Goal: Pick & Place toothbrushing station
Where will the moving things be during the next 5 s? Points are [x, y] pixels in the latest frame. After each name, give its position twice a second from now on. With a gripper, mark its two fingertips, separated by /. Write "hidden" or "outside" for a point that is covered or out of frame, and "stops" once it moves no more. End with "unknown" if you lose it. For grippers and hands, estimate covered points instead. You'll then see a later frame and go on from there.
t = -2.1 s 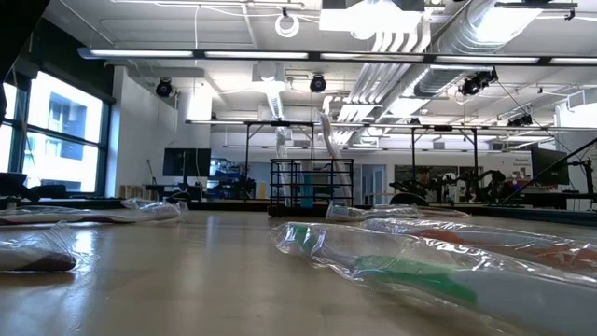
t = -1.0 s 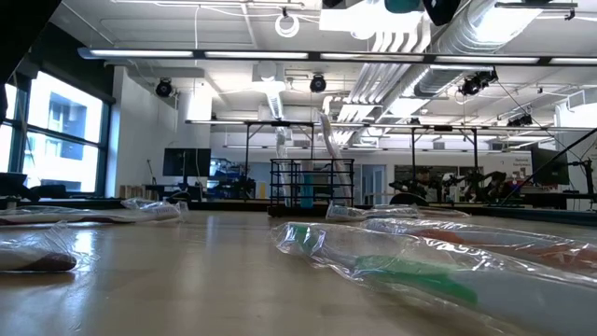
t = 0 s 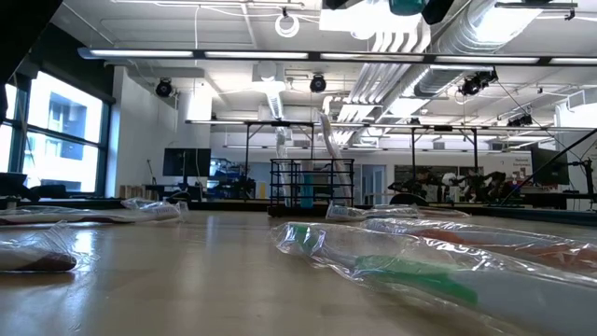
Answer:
teal mouthwash bottle: [407, 2] [380, 7] [367, 19] [379, 35] [384, 52] [384, 51] [383, 52] [389, 57] [398, 63] [407, 68] [401, 54]
robot's left gripper: outside [378, 1]/outside [366, 23]/[370, 12] [381, 44]/[385, 33] [384, 56]/[388, 46] [384, 56]/[388, 46] [383, 57]/[388, 47] [384, 57]/[388, 47] [384, 61]/[394, 40] [383, 54]/[397, 24] [312, 45]/[322, 27]
robot's right gripper: outside outside outside/[394, 7] outside/[388, 23] [392, 8]/[380, 37] [393, 8]/[383, 28] [394, 13]/[385, 30] [394, 19]/[388, 31] [395, 24]/[388, 35] [412, 38]/[406, 48] [405, 17]/[402, 26]

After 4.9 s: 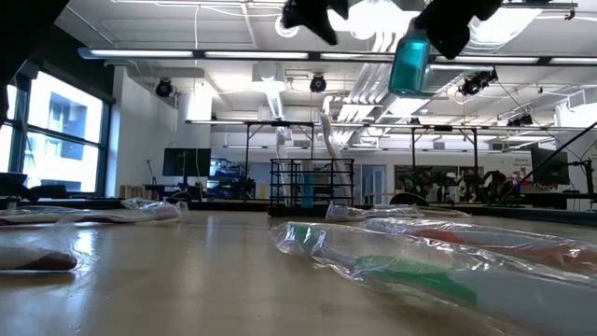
teal mouthwash bottle: [410, 58] [362, 39] [335, 91] [322, 119] [324, 123] [326, 126] [327, 134] [326, 144] [326, 147] [323, 158] [324, 164]
robot's left gripper: [329, 43]/[341, 21] [274, 35]/[280, 26] [238, 20]/[247, 16] [224, 32]/[233, 30] [199, 58]/[206, 59] [200, 55]/[208, 56] stops
robot's right gripper: [414, 27]/[410, 37] [367, 14]/[370, 22] [336, 69]/[343, 74] [318, 99]/[326, 103] [325, 104]/[333, 107] [326, 105]/[334, 108] [326, 112]/[334, 114] [324, 122]/[332, 124] [324, 125]/[332, 128] [320, 132]/[328, 135] [322, 143]/[329, 145]

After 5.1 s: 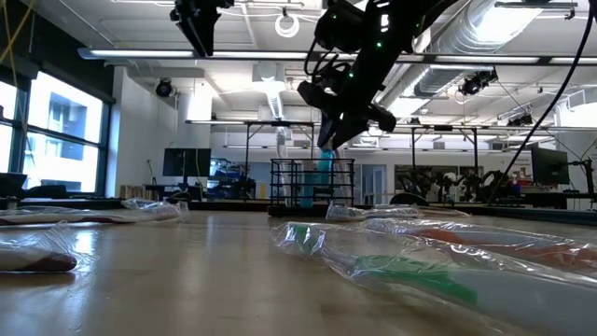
teal mouthwash bottle: [325, 165] [327, 172] [327, 175] [327, 175] [327, 175] [326, 175] [326, 175] [328, 175] [343, 173] stops
black wire holder: [312, 188] [314, 188] [314, 188] [314, 188] [314, 188] [315, 188] [315, 188] [318, 188] [325, 188] stops
teal mouthwash bottle: [307, 185] [309, 185] [310, 185] [310, 185] [310, 185] [310, 185] [311, 185] [312, 185] [327, 184] stops
wrapped pinkish toothbrush: [337, 159] [339, 159] [340, 159] [340, 159] [340, 159] [341, 159] [341, 159] [343, 159] [350, 159] stops
robot's right gripper: [322, 143]/[330, 145] [324, 152]/[331, 154] [324, 155]/[331, 156] [323, 155]/[331, 156] [323, 156]/[330, 158] [323, 158]/[331, 160] [326, 161]/[334, 162] [332, 165]/[339, 166] [340, 152]/[346, 153] [340, 153]/[346, 154] [340, 157]/[347, 158]

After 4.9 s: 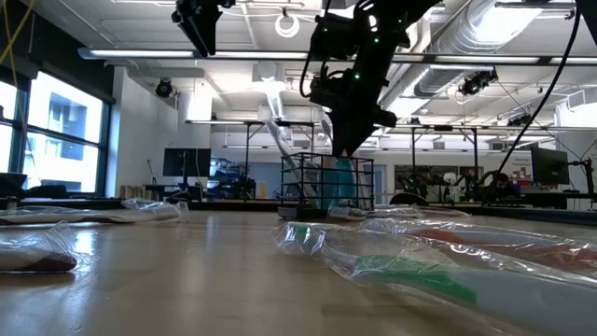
robot's left gripper: [206, 56]/[213, 55] [207, 56]/[214, 55] [207, 56]/[214, 55] [207, 56]/[214, 55] [206, 56]/[213, 55] [204, 57]/[211, 55] [204, 57]/[211, 55] [198, 57]/[204, 54] [189, 64]/[196, 56] [199, 56]/[209, 42] [199, 52]/[210, 38]
robot's right gripper: [339, 157]/[345, 157] [340, 158]/[348, 159] [340, 158]/[348, 159] [339, 157]/[347, 159] [336, 152]/[345, 154] [334, 150]/[343, 151] [338, 115]/[346, 119] [417, 94]/[421, 98] [428, 136]/[428, 138] [417, 170]/[412, 167] [405, 174]/[400, 173]

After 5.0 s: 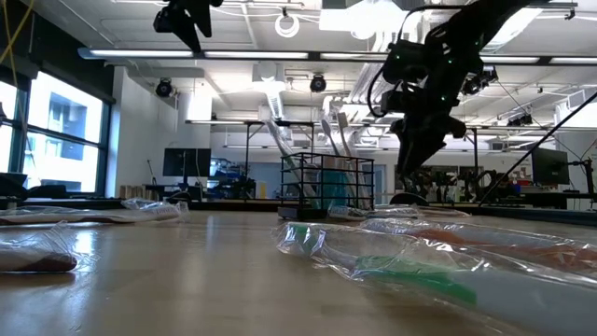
wrapped grey toothbrush: [375, 213] [375, 213] [376, 213] [379, 213] [384, 212] [416, 196] [401, 87] [384, 3] [356, 1] [342, 6] [340, 8]
robot's left gripper: [199, 52]/[210, 38] [199, 53]/[209, 39] [193, 54]/[204, 40] [193, 54]/[204, 40] [194, 54]/[205, 40] [210, 50]/[220, 35] [264, 32]/[271, 12] outside outside [336, 9]/outside outside
robot's right gripper: [405, 174]/[400, 173] [409, 187]/[404, 185] [408, 201]/[402, 199] [411, 219]/[407, 217] [437, 227]/[436, 227] [467, 210]/[466, 210] [439, 115]/[439, 115] outside outside [340, 14]/[340, 15] [341, 16]/[341, 17]

